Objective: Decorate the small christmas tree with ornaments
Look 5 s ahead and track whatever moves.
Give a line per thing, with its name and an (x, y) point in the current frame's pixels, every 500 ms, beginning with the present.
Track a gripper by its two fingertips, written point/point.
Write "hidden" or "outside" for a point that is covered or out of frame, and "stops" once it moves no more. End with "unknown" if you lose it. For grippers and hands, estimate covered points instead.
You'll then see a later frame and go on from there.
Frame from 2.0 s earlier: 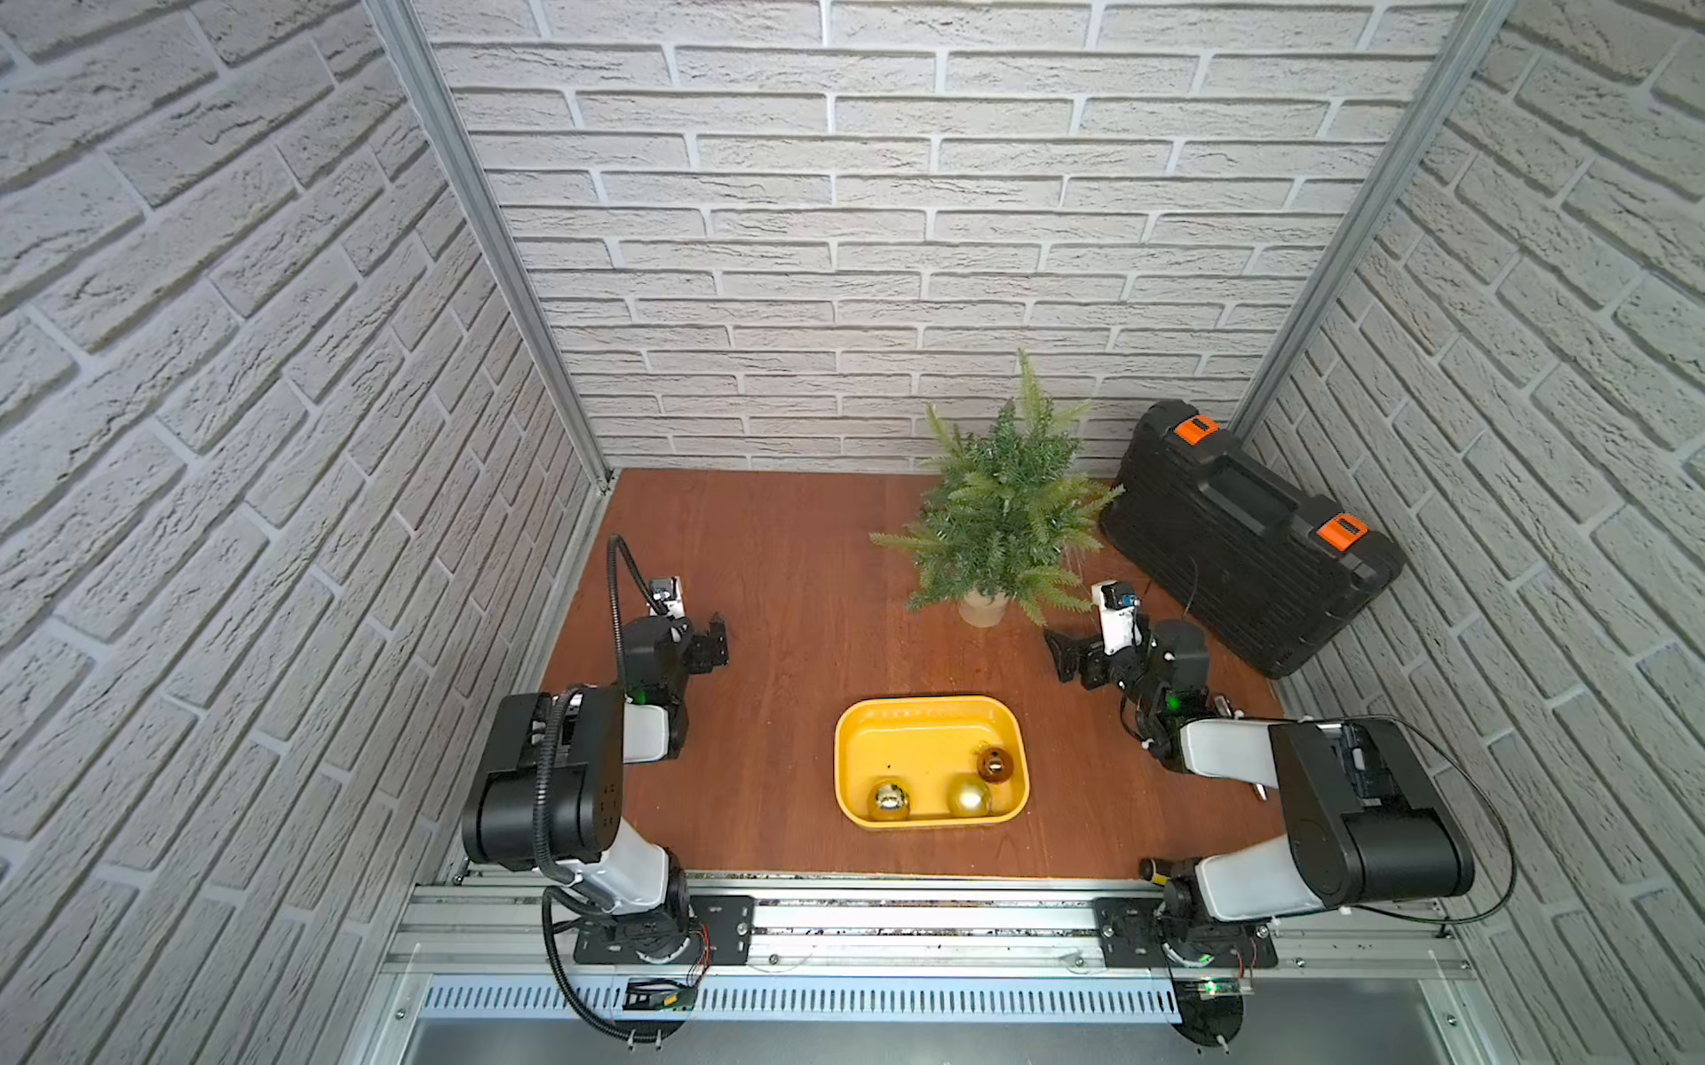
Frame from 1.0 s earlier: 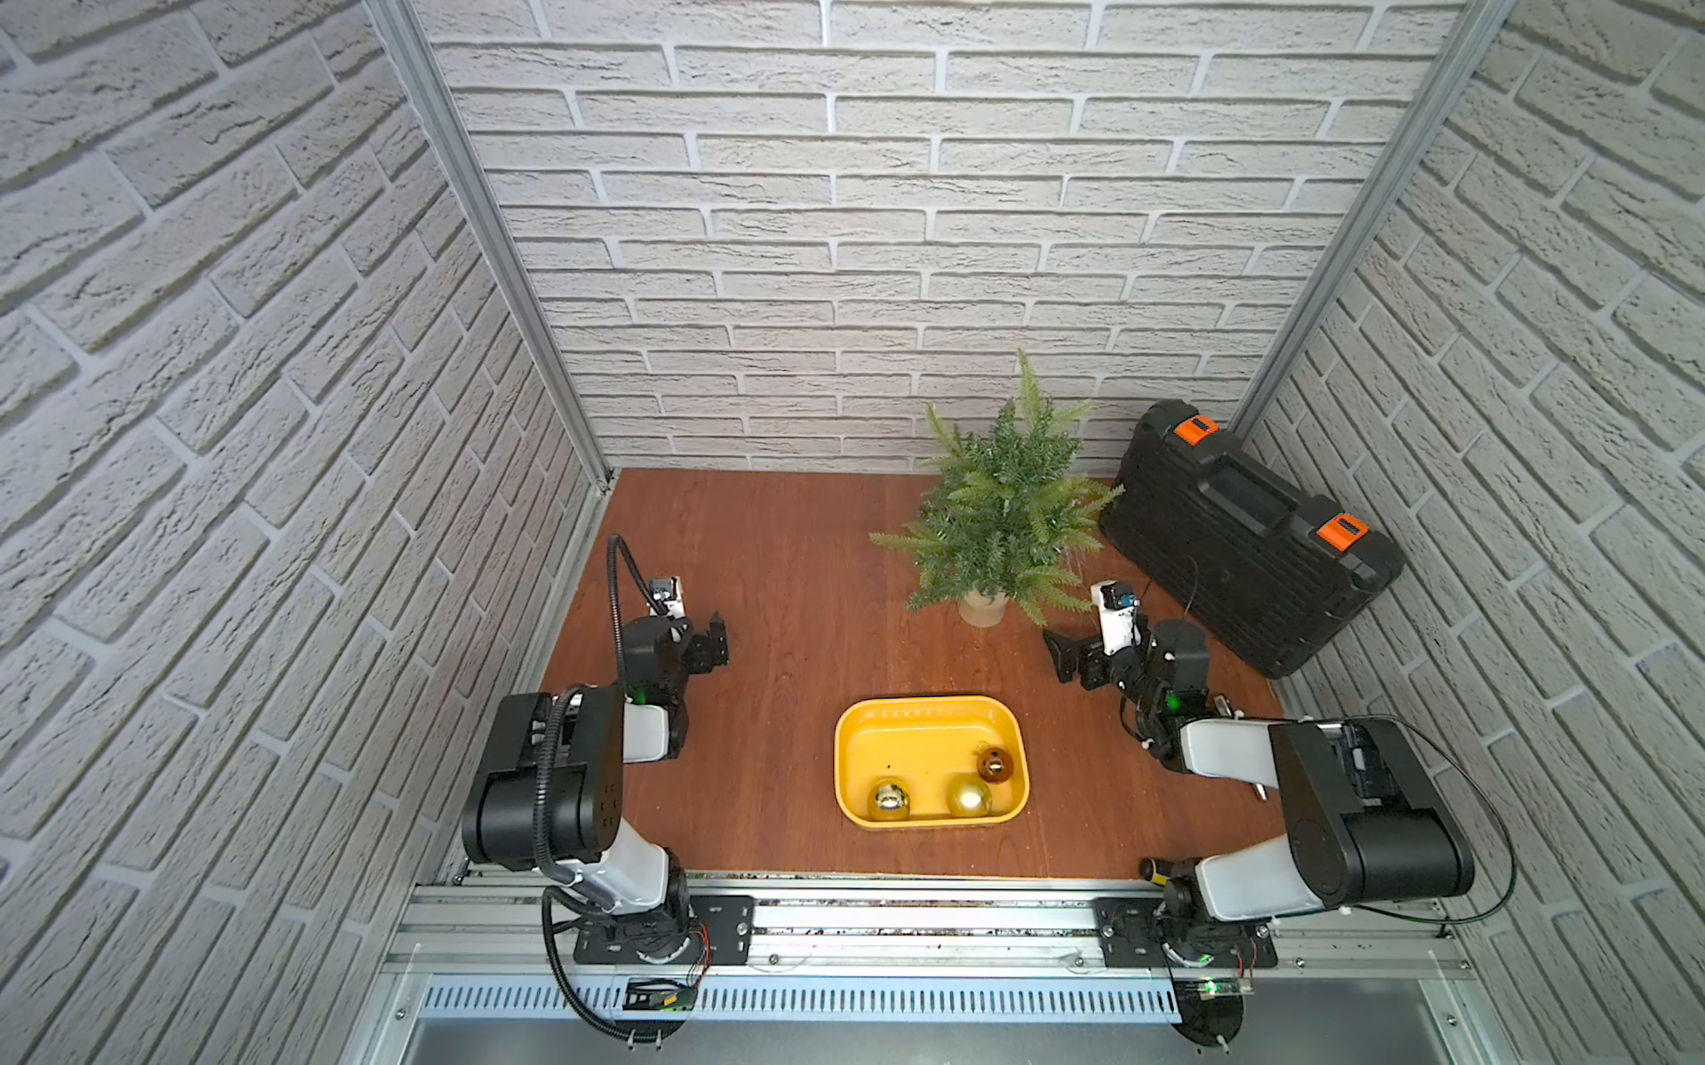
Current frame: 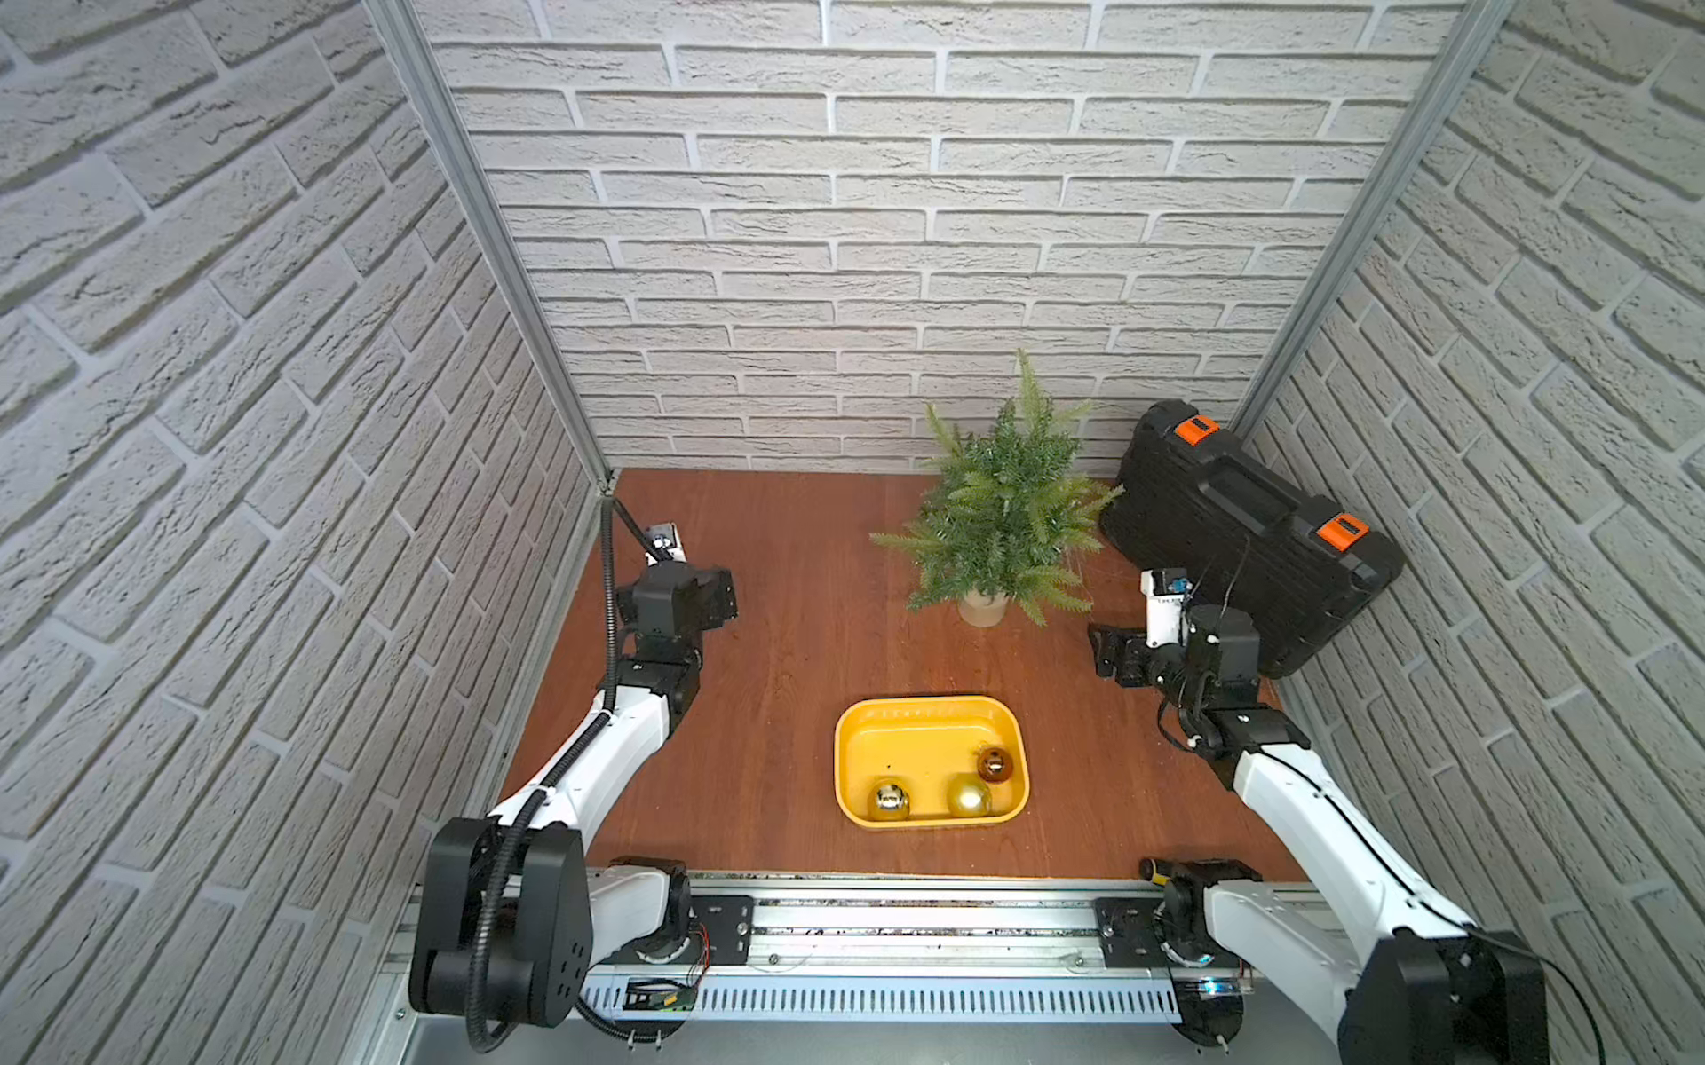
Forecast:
shiny silver ball ornament: (890, 799) (890, 799) (890, 799) (890, 799) hidden hidden (898, 764) hidden (930, 604) (962, 509) (970, 450)
left gripper: (727, 570)/(735, 610) (746, 559)/(751, 602) (746, 588)/(751, 634) (741, 602)/(743, 650) stops
right gripper: (1090, 626)/(1095, 666) (1084, 674)/(1098, 706) (1002, 724)/(996, 759) (882, 764)/(890, 801) (866, 780)/(888, 813) (871, 761)/(895, 793) (881, 732)/(904, 764) (893, 698)/(913, 732) (918, 616)/(930, 653) (954, 504)/(967, 537) (957, 452)/(977, 480)

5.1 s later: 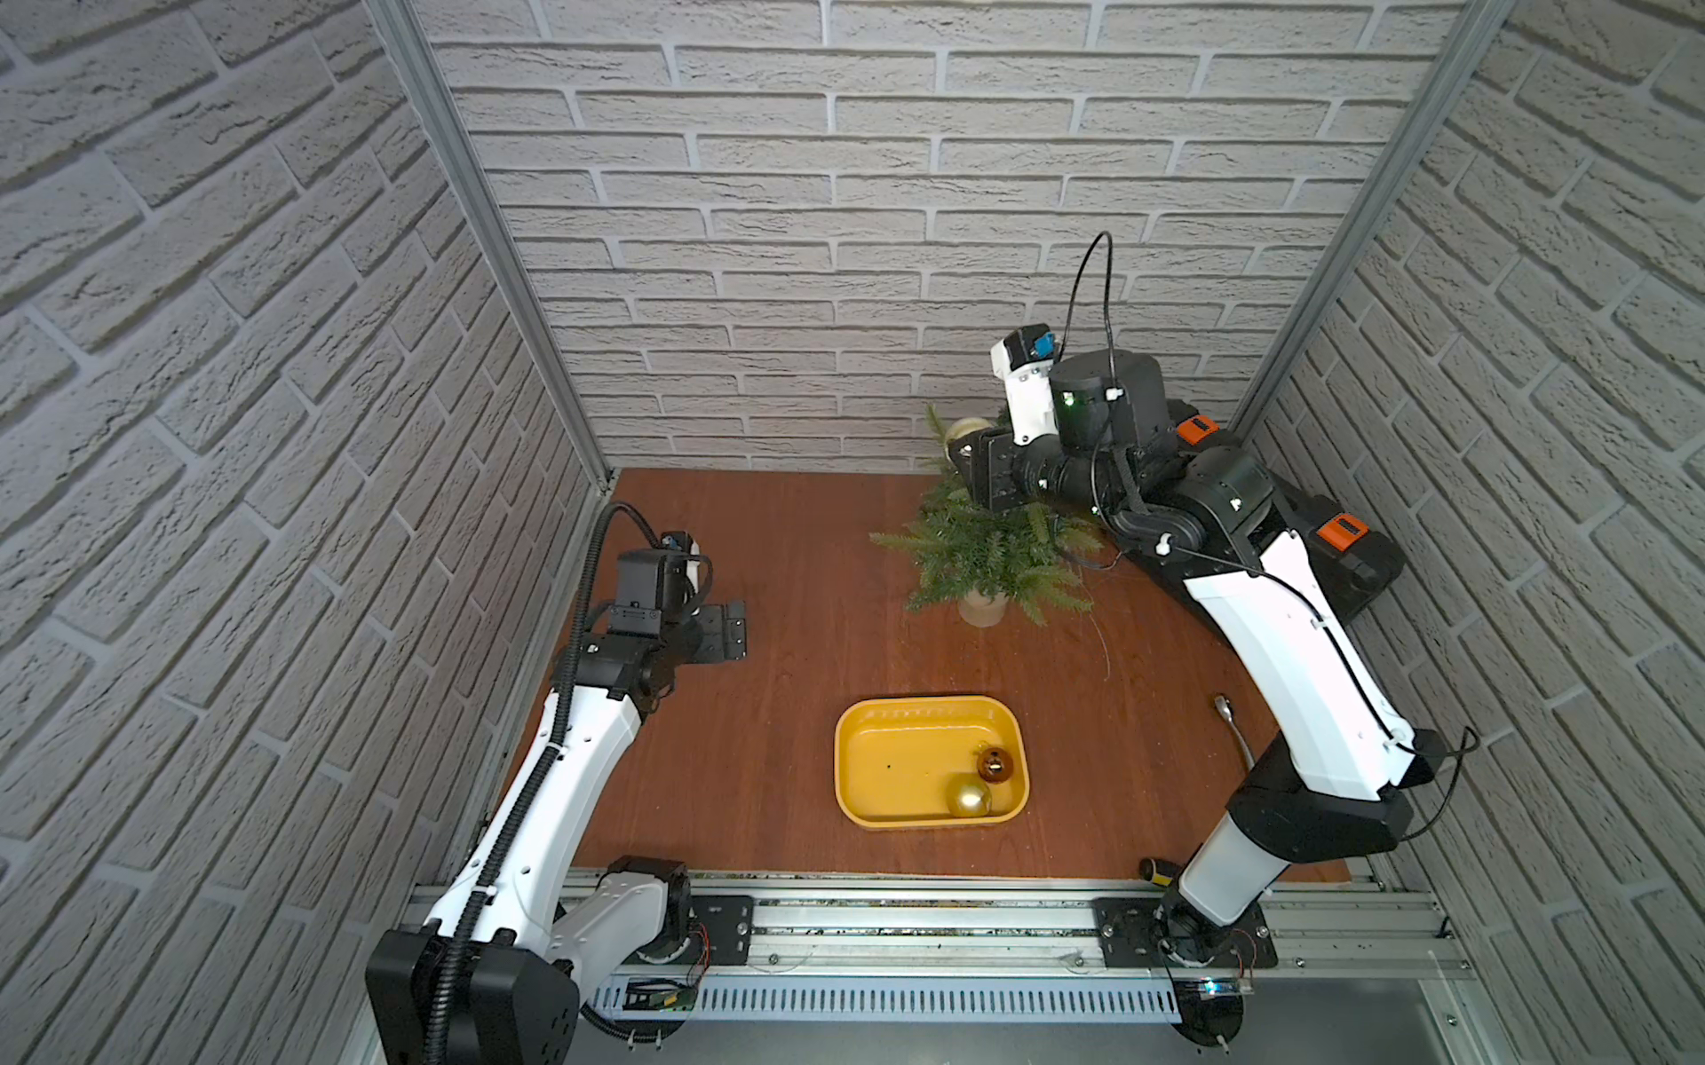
left gripper: (743, 604)/(746, 652) (743, 604)/(745, 652) (741, 604)/(743, 652) (741, 604)/(743, 652) (753, 598)/(753, 644) (815, 570)/(801, 610) (856, 564)/(830, 605) stops

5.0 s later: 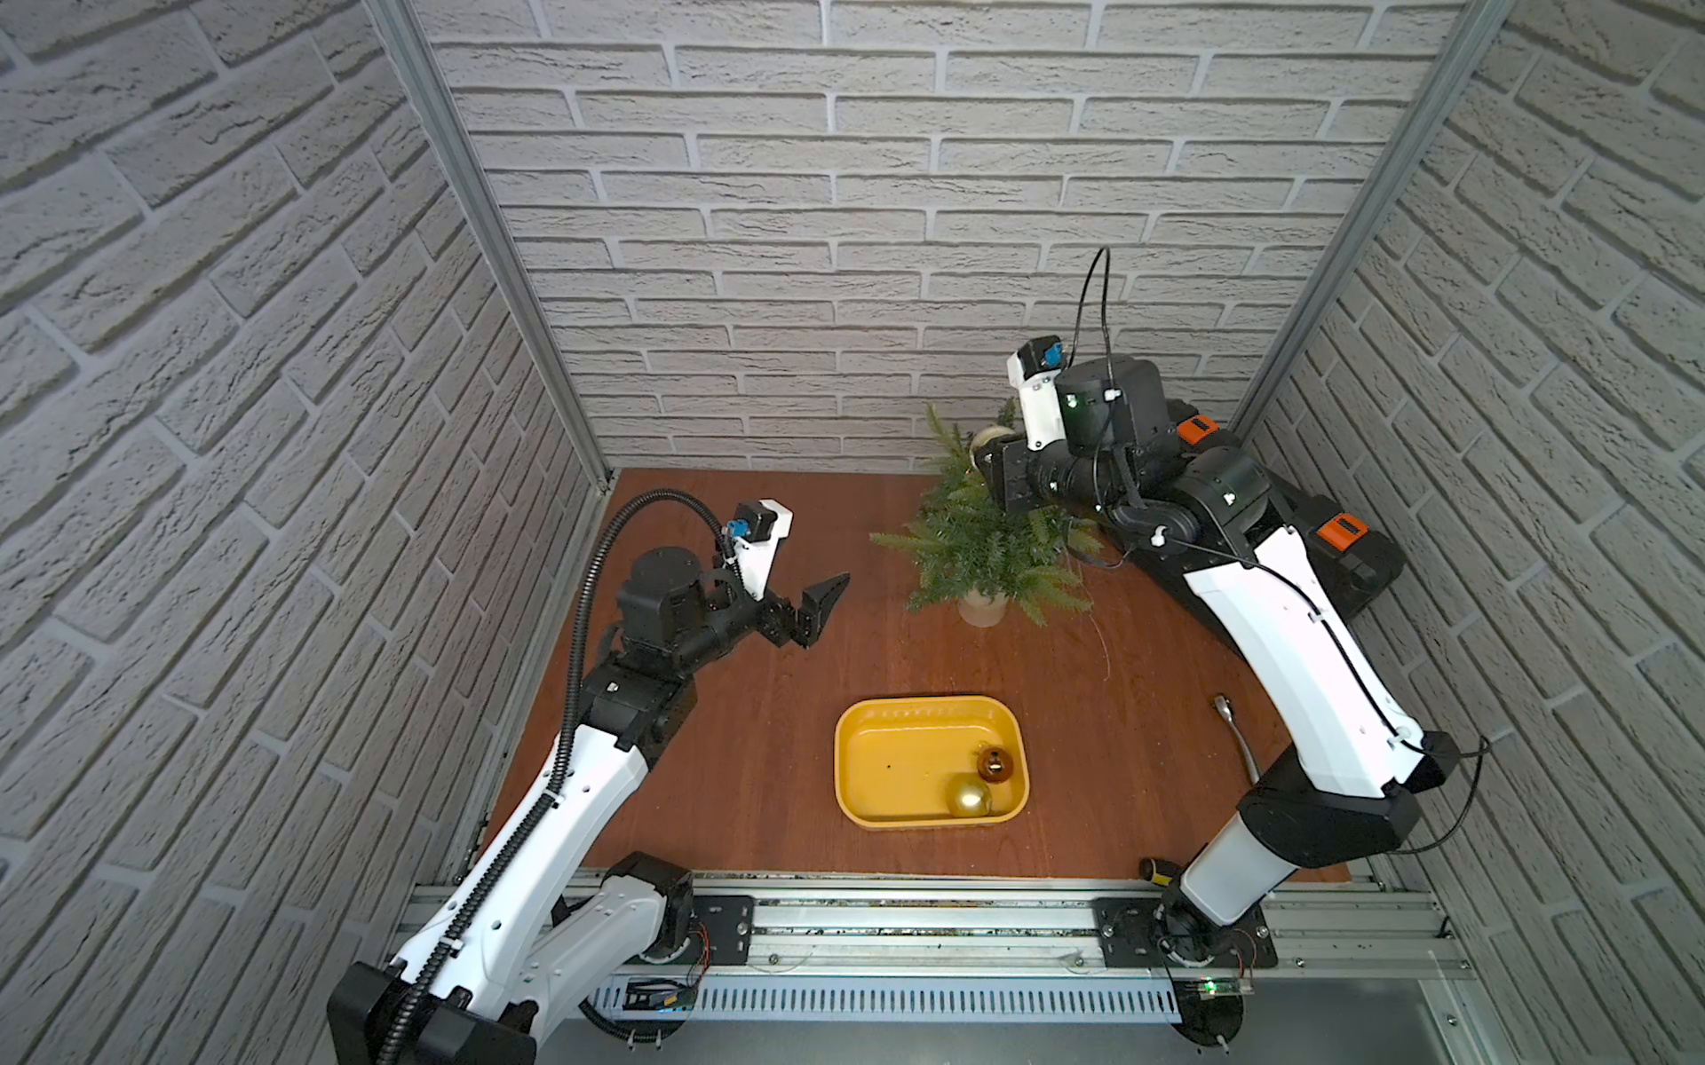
shiny silver ball ornament: (994, 453) (982, 519) (971, 553) (970, 535) (970, 535) (970, 535) (970, 535) (970, 535) (970, 535) (970, 535) hidden
matte gold ball ornament: (967, 796) (967, 796) (967, 796) (967, 796) (967, 796) hidden hidden hidden hidden (942, 610) (992, 520)
left gripper: (850, 575)/(826, 618) (850, 575)/(826, 618) (857, 579)/(832, 622) (889, 611)/(862, 652) (975, 727)/(947, 759) (997, 780)/(961, 813) (986, 778)/(957, 805) (968, 741)/(939, 771) (948, 697)/(921, 728) (952, 613)/(924, 636) (1001, 526)/(979, 543)
right gripper: (983, 450)/(1002, 482) (982, 466)/(996, 507) (993, 498)/(1006, 543) (1018, 559)/(1038, 598) (1068, 623)/(1082, 661) (1089, 635)/(1103, 674) (1087, 639)/(1100, 679) (1086, 639)/(1100, 679) (1084, 636)/(1098, 676) (1081, 611)/(1101, 652) (1082, 587)/(1107, 629)

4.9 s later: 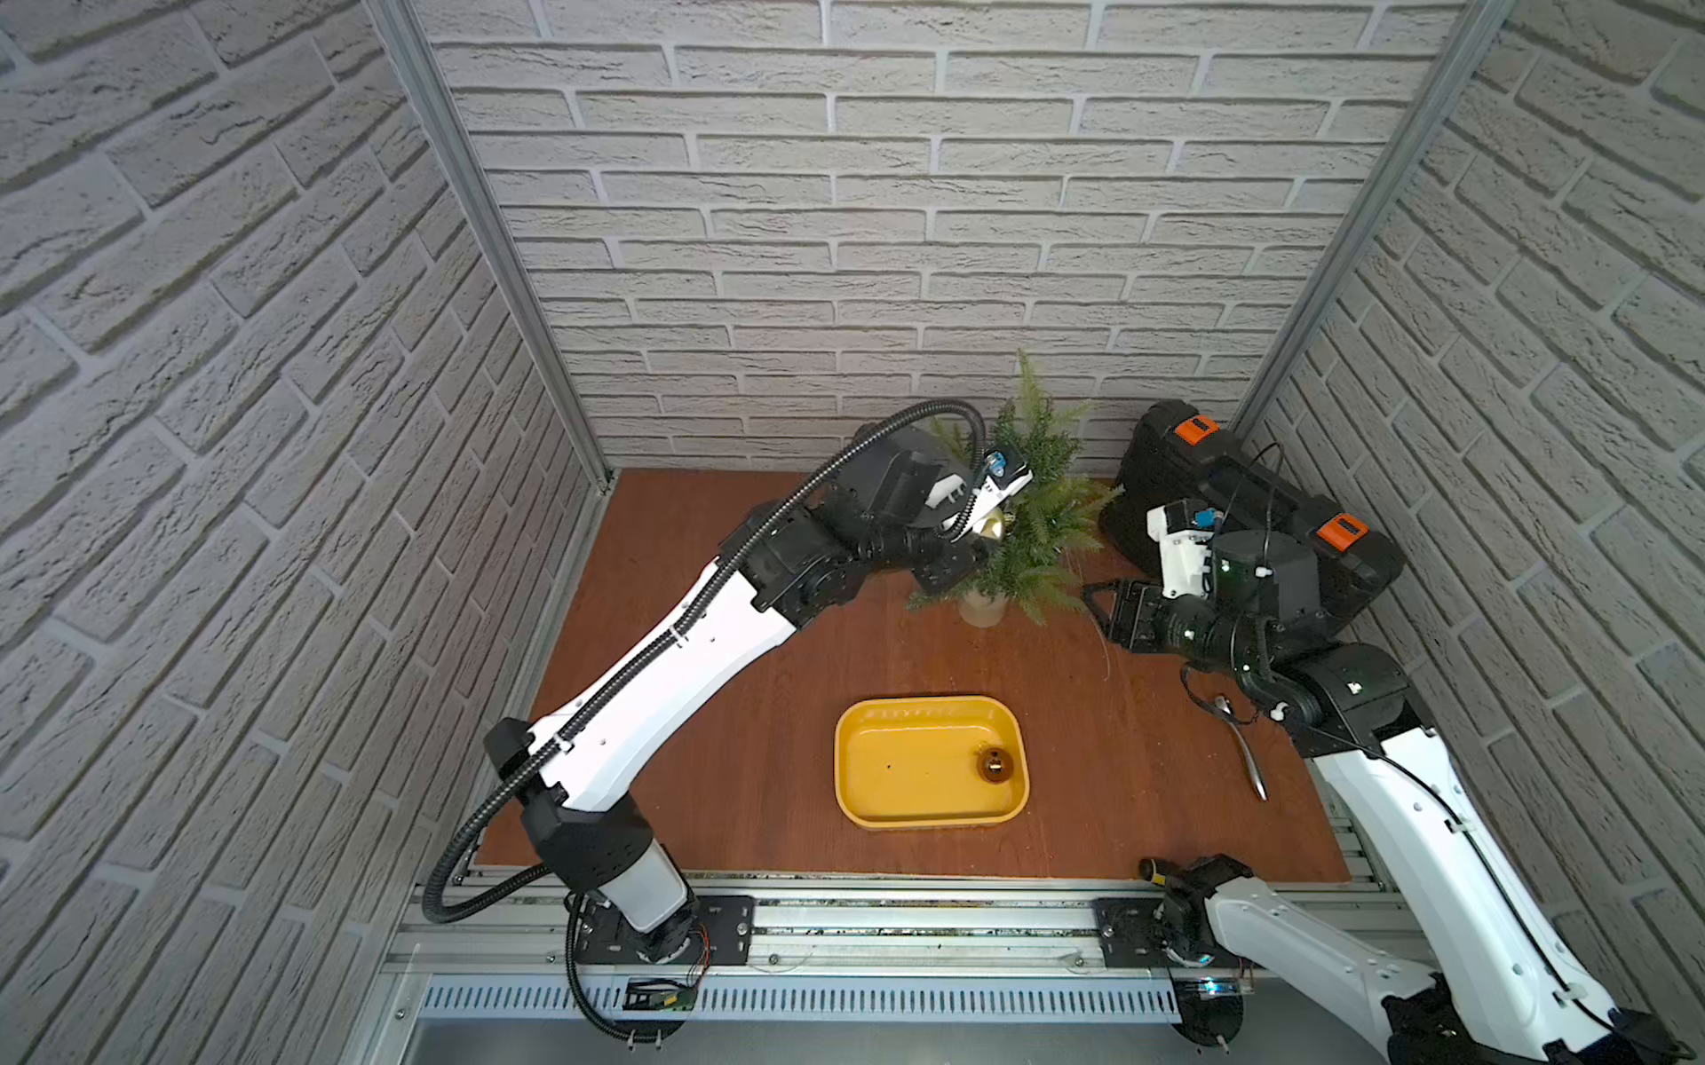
matte gold ball ornament: (986, 525) (1032, 493) (1042, 495) (1044, 490) stops
left gripper: (994, 530)/(972, 548) (1042, 501)/(1018, 511) (1053, 506)/(1028, 514) (1055, 503)/(1031, 508) stops
right gripper: (1079, 588)/(1106, 631) (1097, 575)/(1119, 618) (1095, 538)/(1121, 583) (1090, 505)/(1113, 547) (1088, 488)/(1110, 533) stops

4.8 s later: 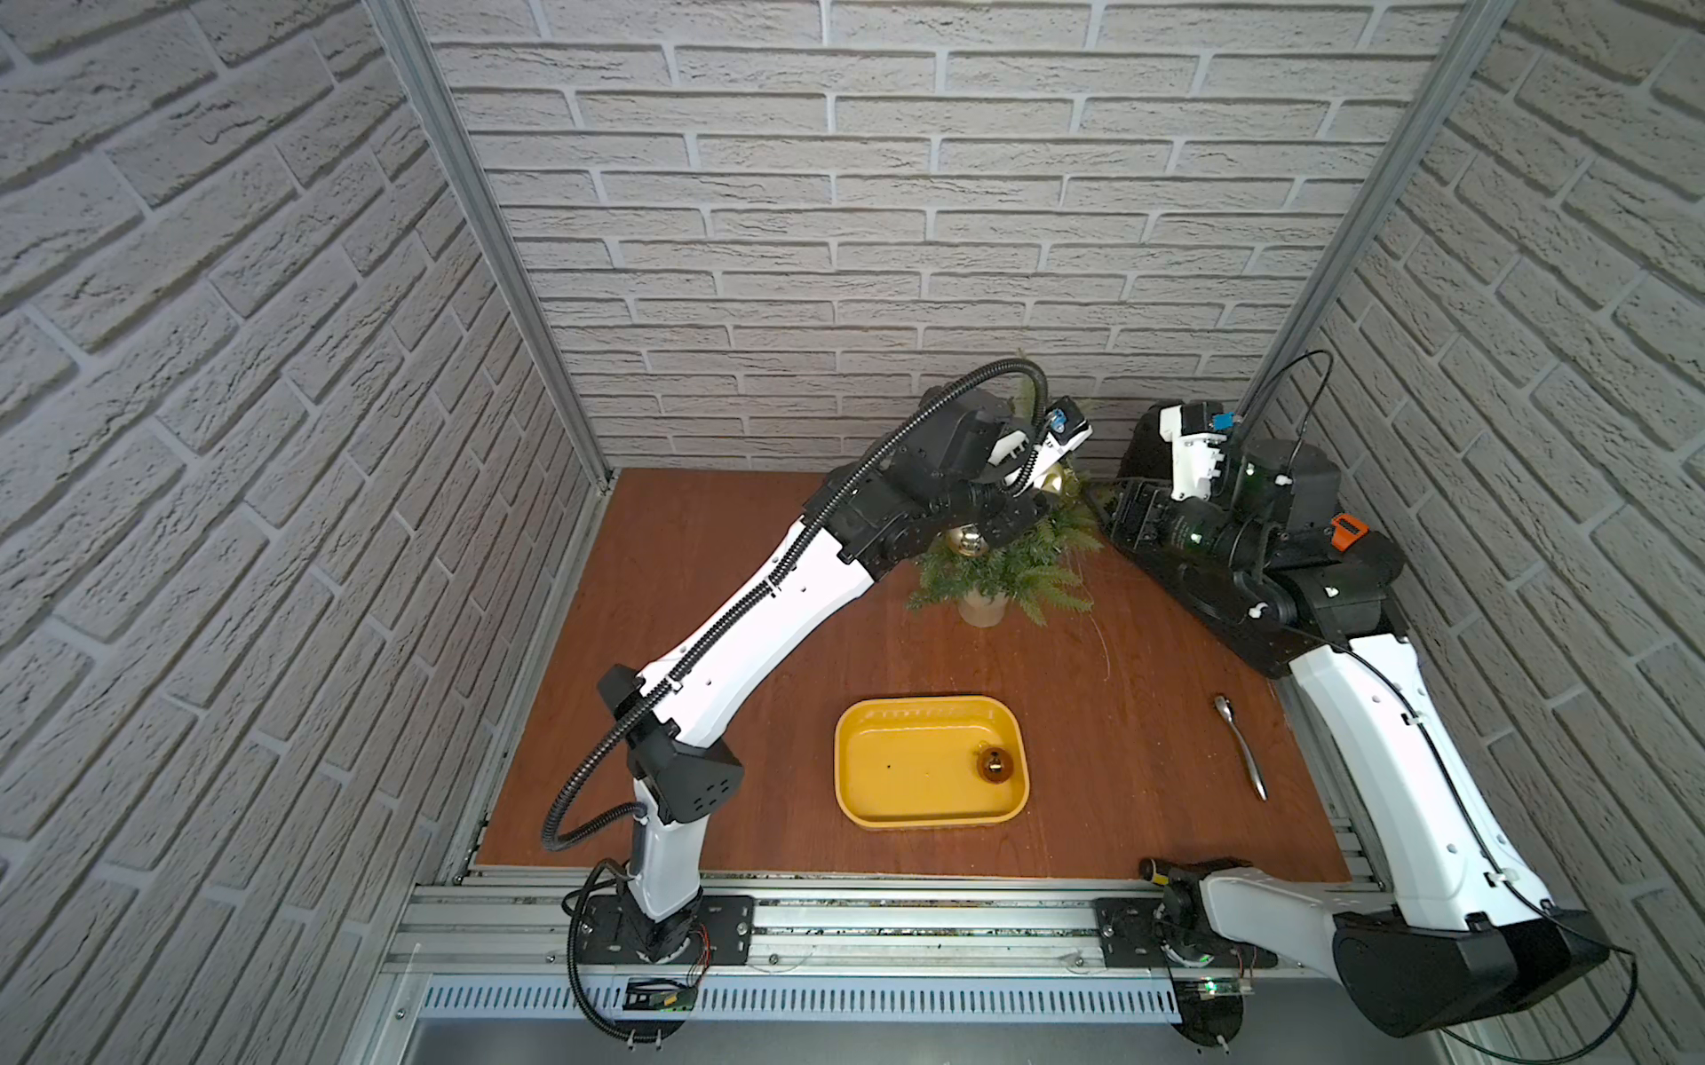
matte gold ball ornament: (1055, 482) (1053, 482) (1052, 482) (1047, 484) (1041, 488) (1041, 490) (1040, 493) (1052, 520) (1048, 534) stops
left gripper: (1058, 498)/(1036, 495) (1058, 498)/(1036, 497) (1058, 498)/(1036, 498) (1054, 498)/(1033, 501) (1051, 501)/(1027, 507) (1050, 503)/(1027, 509) (1048, 507)/(1025, 514) (1045, 522)/(1016, 540) (1024, 539)/(992, 565) (960, 557)/(930, 588) (847, 564)/(824, 605)
right gripper: (1084, 485)/(1108, 530) (1080, 473)/(1106, 518) (1077, 469)/(1106, 514) (1080, 474)/(1107, 519) (1083, 477)/(1110, 522) (1081, 477)/(1107, 522) (1075, 478)/(1104, 522) (1074, 479)/(1103, 522) (1080, 479)/(1108, 523) (1095, 495)/(1120, 538) (1063, 609)/(1098, 654)

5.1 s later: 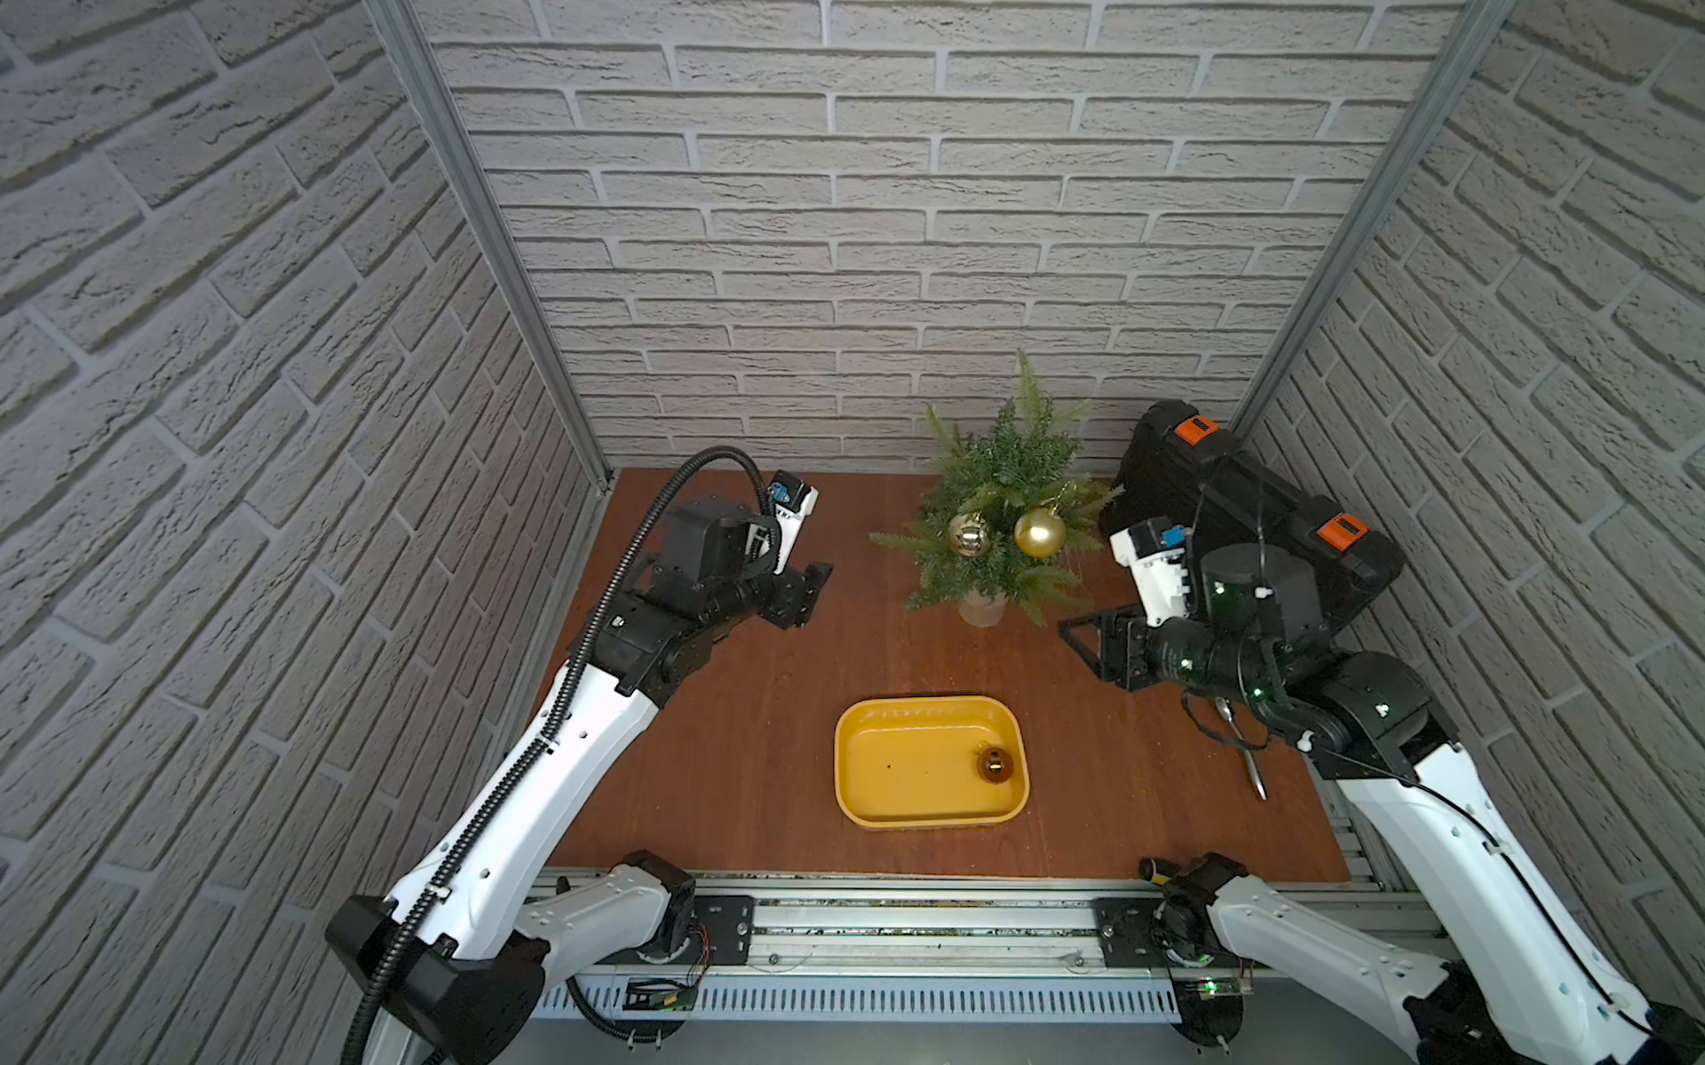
shiny brown ball ornament: (994, 764) (994, 764) hidden hidden hidden (927, 738) hidden hidden hidden hidden (982, 666)
left gripper: (831, 564)/(810, 607) (802, 596)/(783, 639) stops
right gripper: (1058, 626)/(1095, 671) (996, 727)/(1010, 767) (966, 745)/(986, 783) (933, 753)/(958, 791) (924, 749)/(950, 787) (928, 741)/(949, 780) (911, 735)/(932, 774) (899, 727)/(924, 764) (912, 716)/(936, 752) (939, 690)/(959, 724) (974, 660)/(993, 692)

